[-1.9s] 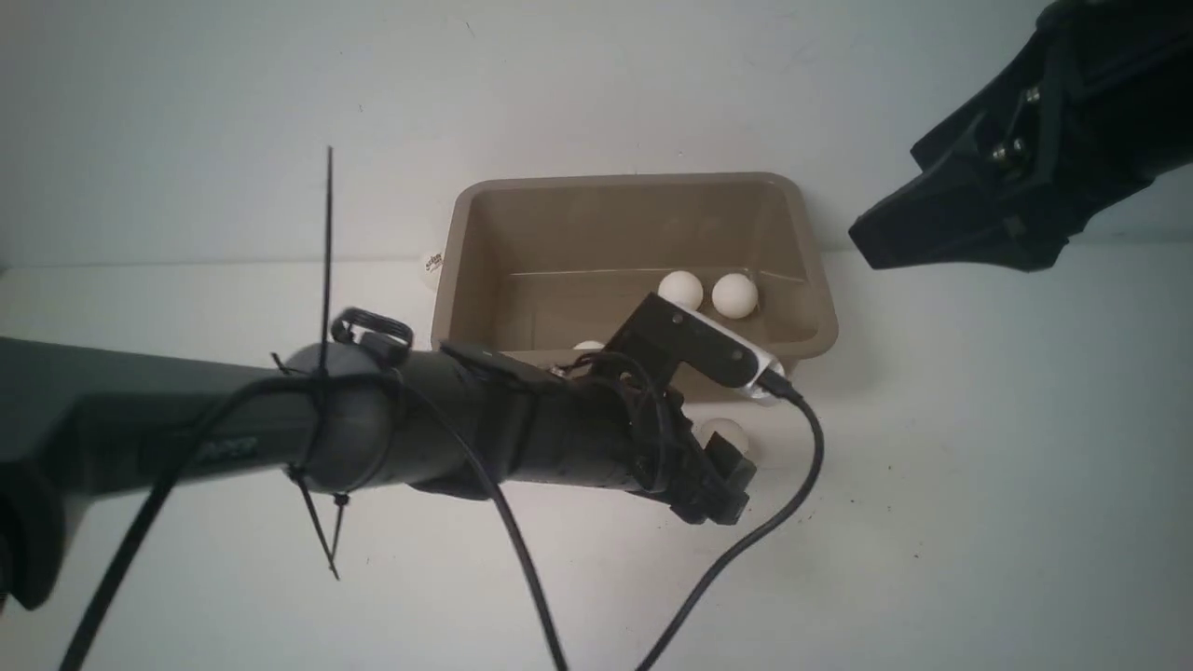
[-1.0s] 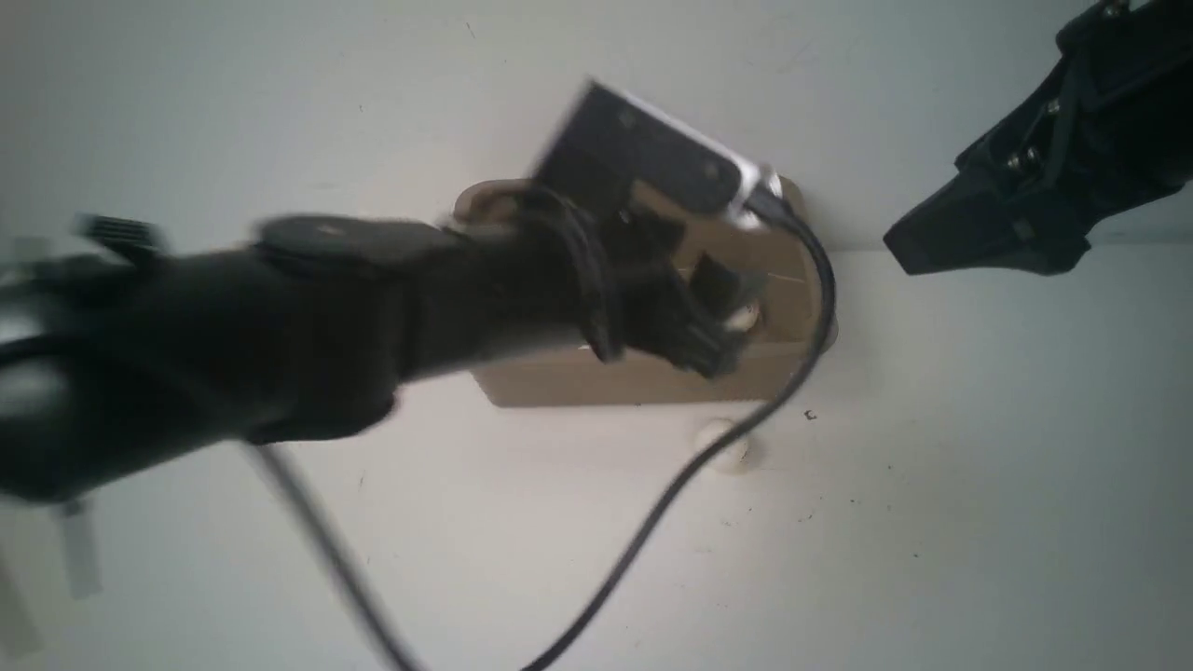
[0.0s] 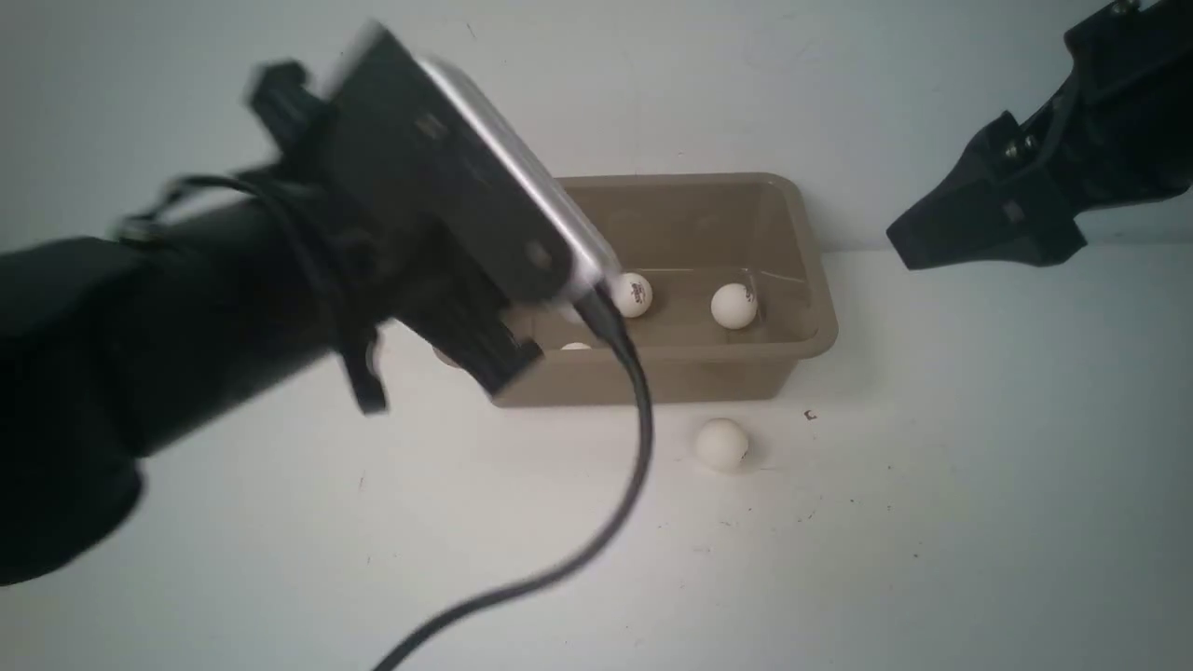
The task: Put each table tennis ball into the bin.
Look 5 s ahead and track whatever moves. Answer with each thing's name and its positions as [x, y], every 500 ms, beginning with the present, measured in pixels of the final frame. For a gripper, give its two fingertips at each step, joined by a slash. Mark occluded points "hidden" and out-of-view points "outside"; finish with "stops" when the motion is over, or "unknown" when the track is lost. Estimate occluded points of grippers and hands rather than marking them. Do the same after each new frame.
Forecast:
robot's left gripper: [495, 133]/[553, 206] [501, 157]/[518, 241] [520, 68]/[553, 174] outside/[325, 77] [51, 7]/[150, 92] outside/[422, 86] outside/[63, 110] [64, 17]/[163, 97] [584, 49]/[652, 165] [595, 278]/[664, 309] [638, 345]/[702, 383]

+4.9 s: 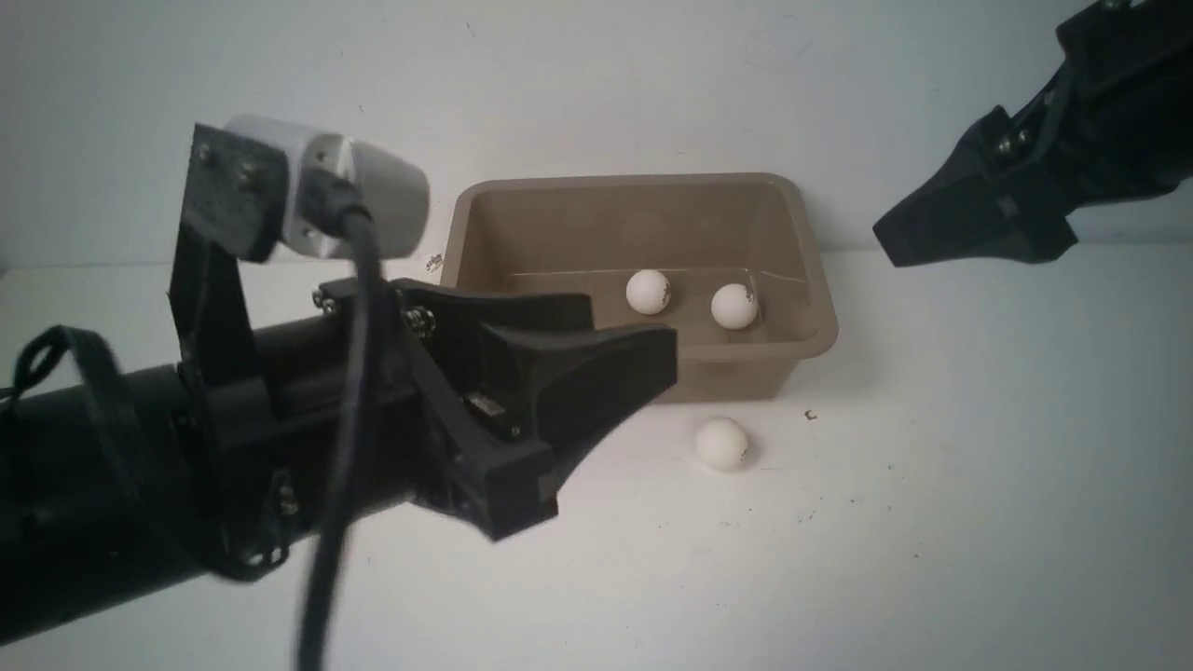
robot's left gripper: [605, 324]/[670, 355] outside [379, 504]/[434, 564] [118, 226]/[203, 253] [104, 198]/[188, 223] stops
robot's right gripper: [892, 241]/[957, 190] [890, 241]/[955, 190] [882, 238]/[947, 189] [904, 246]/[972, 197] [843, 394]/[907, 358] [797, 420]/[862, 398] [717, 471]/[779, 441] [710, 445]/[773, 414] [698, 433]/[761, 405] [691, 460]/[752, 433] [700, 458]/[736, 440]

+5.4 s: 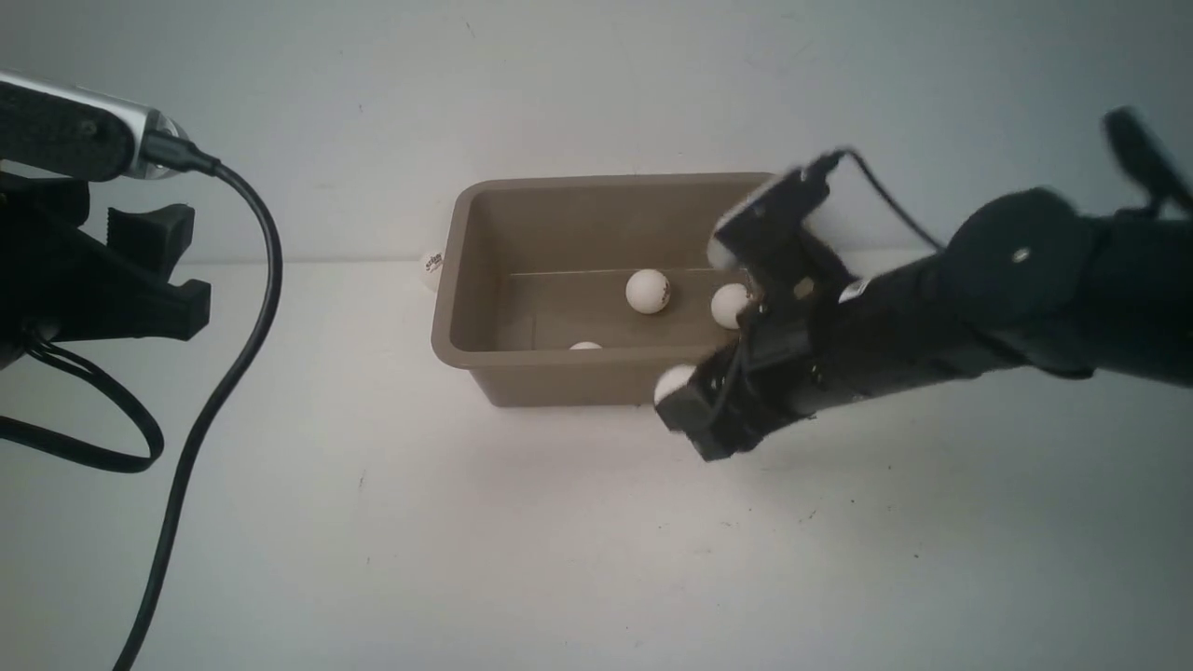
white table tennis ball: [682, 391] [742, 209] [680, 237] [668, 317] [642, 325] [639, 331] stops
robot's left gripper: [103, 198]/[188, 223] [103, 198]/[188, 223] [102, 199]/[187, 224] [111, 197]/[193, 229] [275, 214]/[325, 259] [225, 209]/[277, 218] [262, 205]/[298, 209] [372, 238]/[399, 261] [406, 282]/[424, 321] [429, 258]/[449, 297] [416, 228]/[436, 259]
robot's right gripper: [671, 408]/[703, 375] [721, 230]/[758, 198] [669, 254]/[699, 223] [677, 164]/[737, 106] outside outside outside outside [680, 8]/outside [682, 16]/outside [689, 22]/outside

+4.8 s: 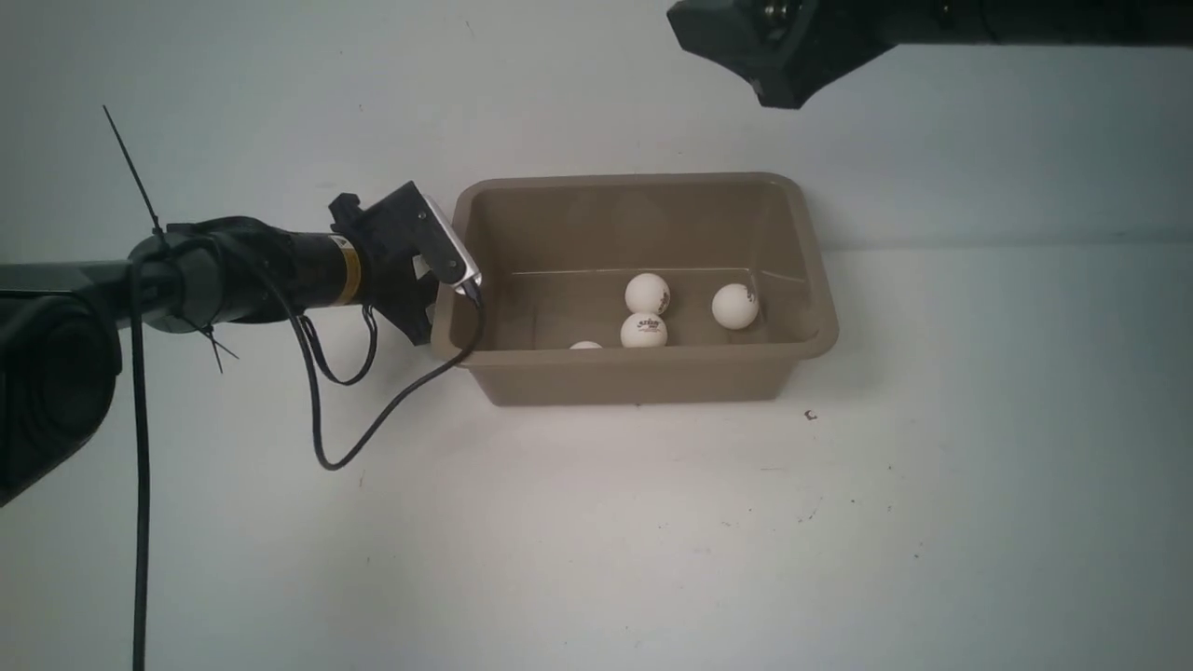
white table tennis ball: hidden hidden hidden [546, 302] [562, 316] [589, 329] stops
robot's left gripper: [432, 256]/[451, 287] [429, 135]/[452, 169] [567, 204]/[586, 234] [533, 148]/[567, 171] outside/[448, 4] outside outside outside outside outside outside
robot's right gripper: [685, 19]/outside [695, 15]/outside [701, 6]/outside outside outside outside outside outside outside stops

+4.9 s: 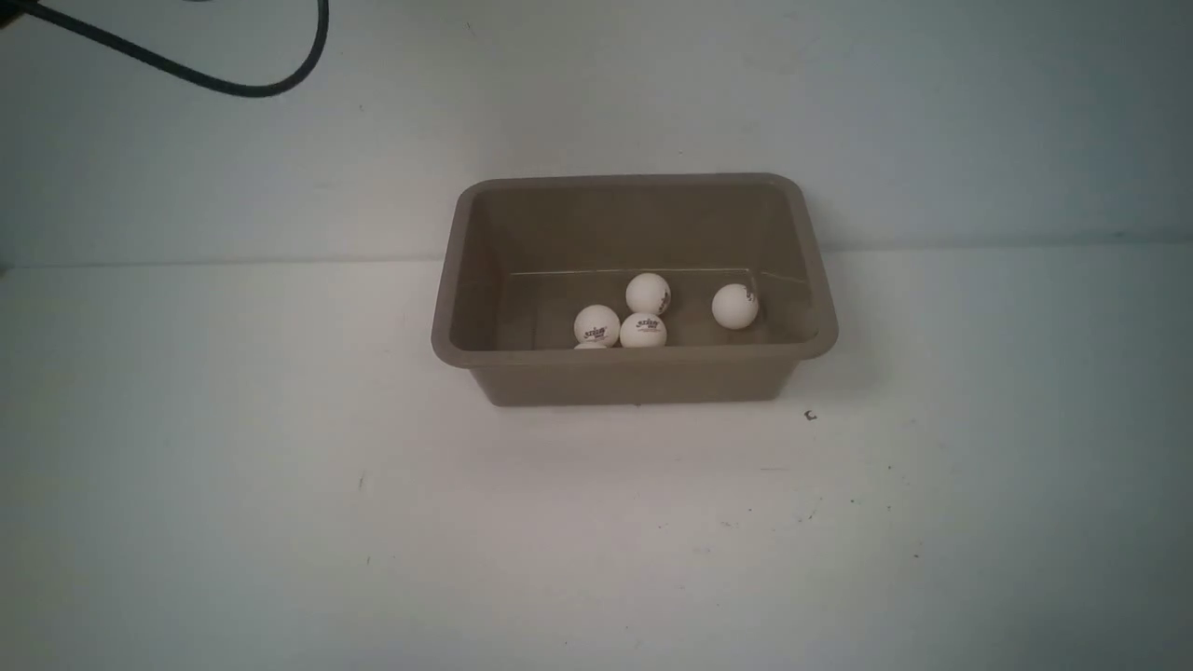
robot's left gripper: outside outside [338, 129]/[416, 154] outside/[87, 457] outside outside outside outside outside stops

